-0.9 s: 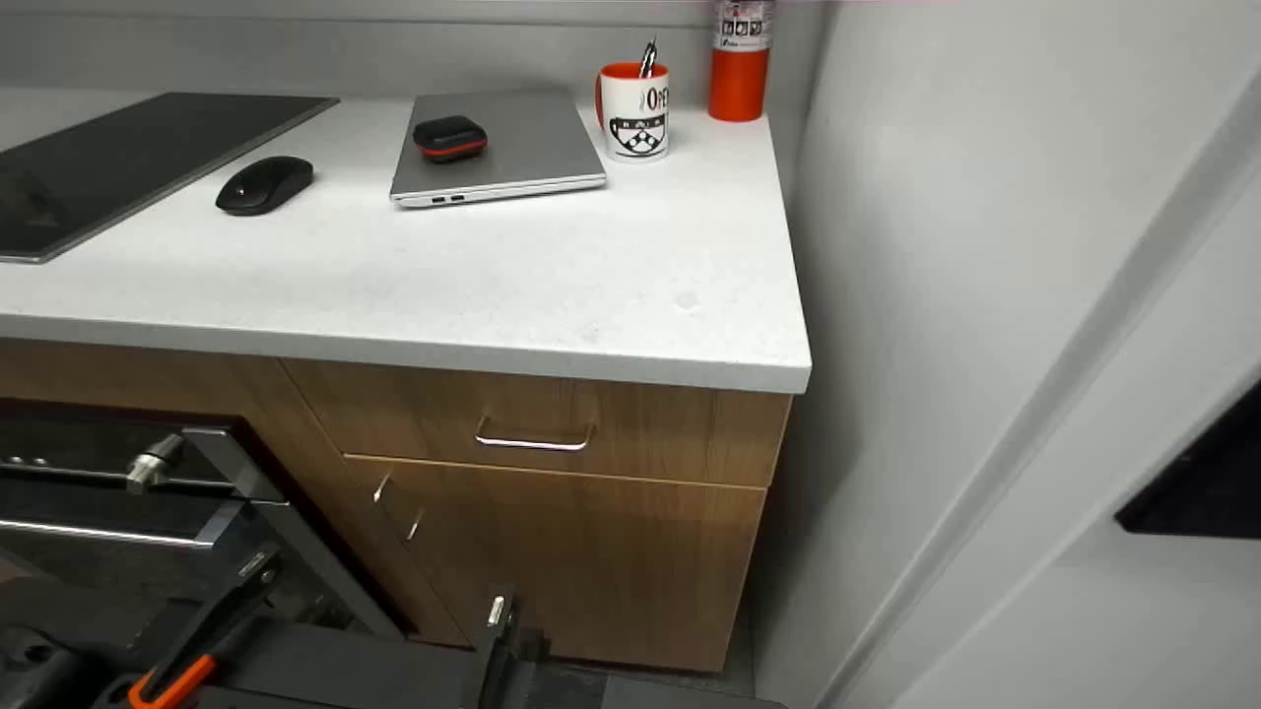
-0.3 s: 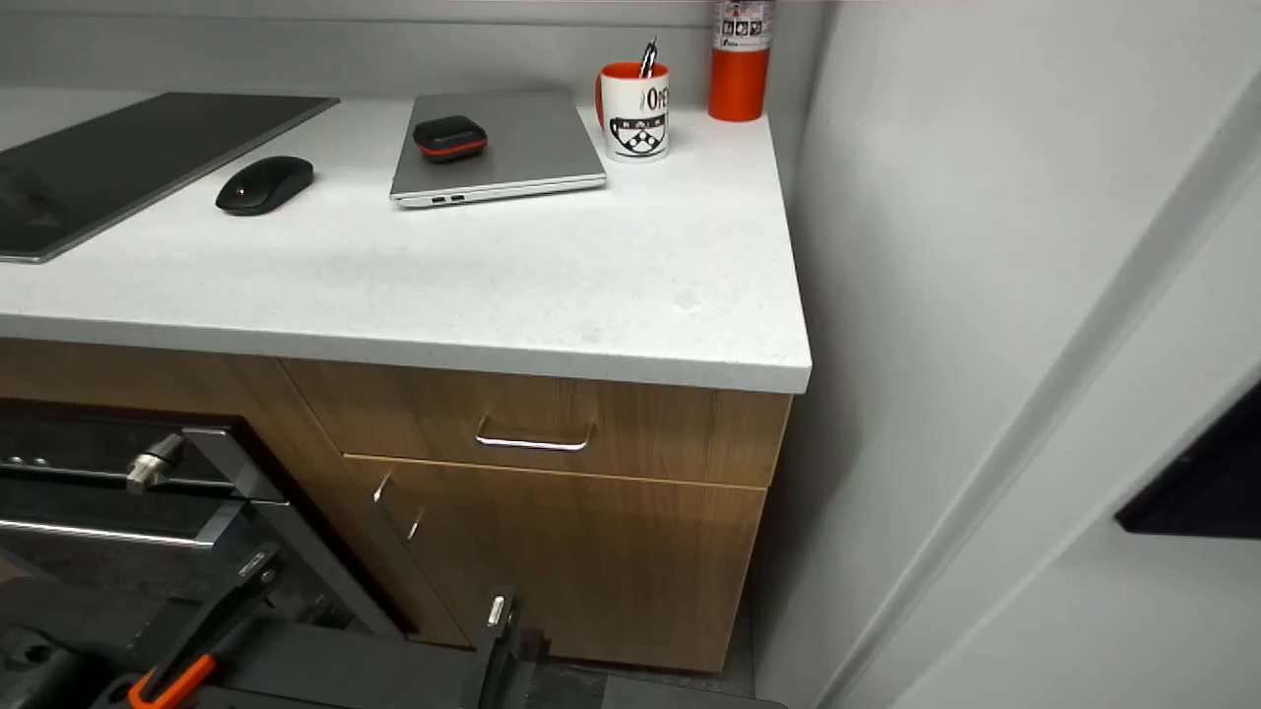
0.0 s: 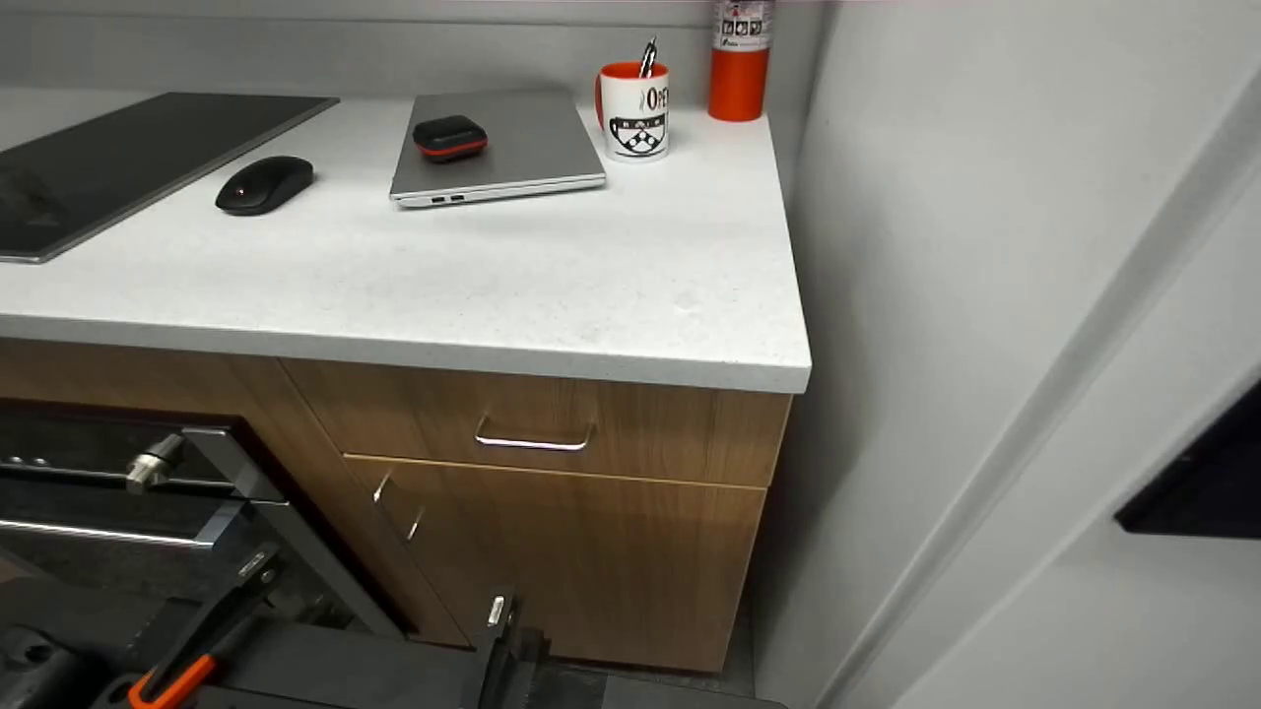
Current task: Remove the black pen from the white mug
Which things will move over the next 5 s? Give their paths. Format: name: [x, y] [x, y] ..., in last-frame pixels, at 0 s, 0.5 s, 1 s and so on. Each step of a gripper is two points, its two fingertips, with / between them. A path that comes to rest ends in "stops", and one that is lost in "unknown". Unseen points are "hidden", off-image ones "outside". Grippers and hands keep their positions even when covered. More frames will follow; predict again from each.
black robot gripper: outside outside outside outside outside [569, 14]/[648, 26] [574, 15]/[653, 27] [592, 20]/[669, 32] [608, 25]/[680, 39] [613, 31]/[681, 46] [621, 45]/[669, 57]

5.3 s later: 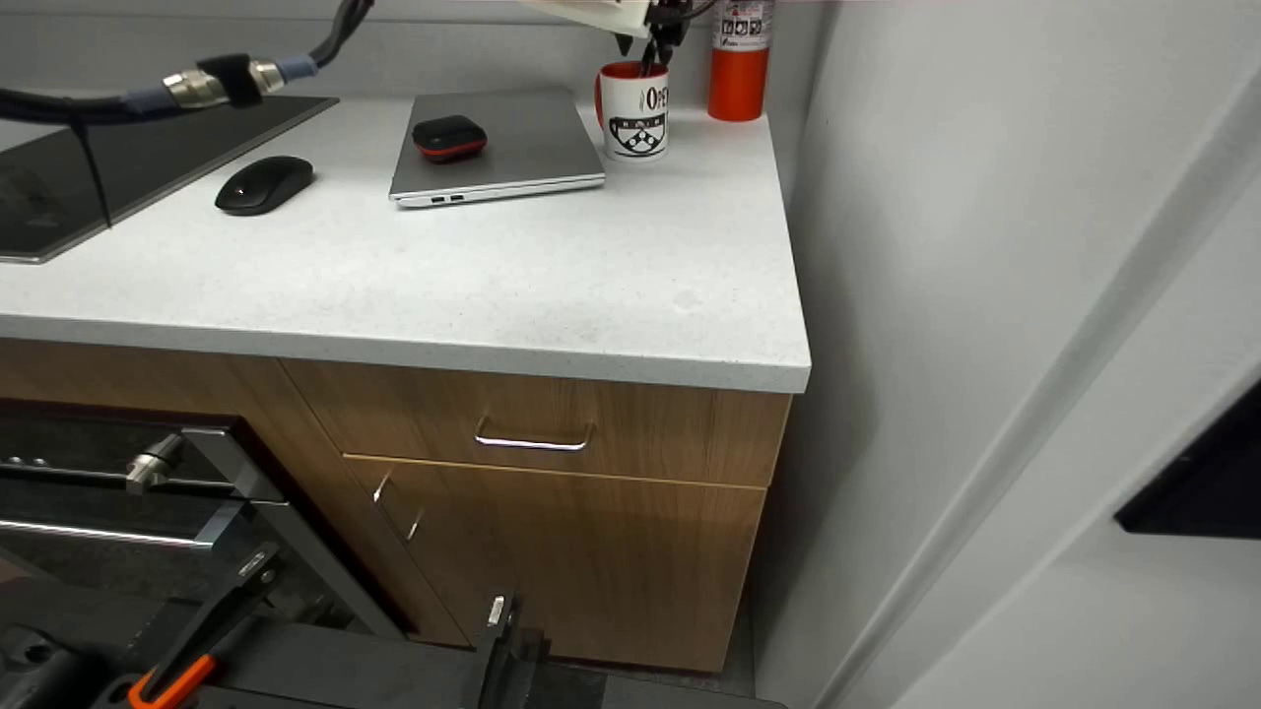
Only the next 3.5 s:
black pen: [640, 89] [641, 84] [637, 50] [625, 13] [639, 83] [659, 178] [644, 205] [648, 210]
black robot gripper: [625, 53]/[662, 63] [648, 57]/[659, 61] [652, 43]/[664, 47] outside outside [679, 147]/[696, 149] [666, 179]/[684, 183] [659, 157]/[719, 168]

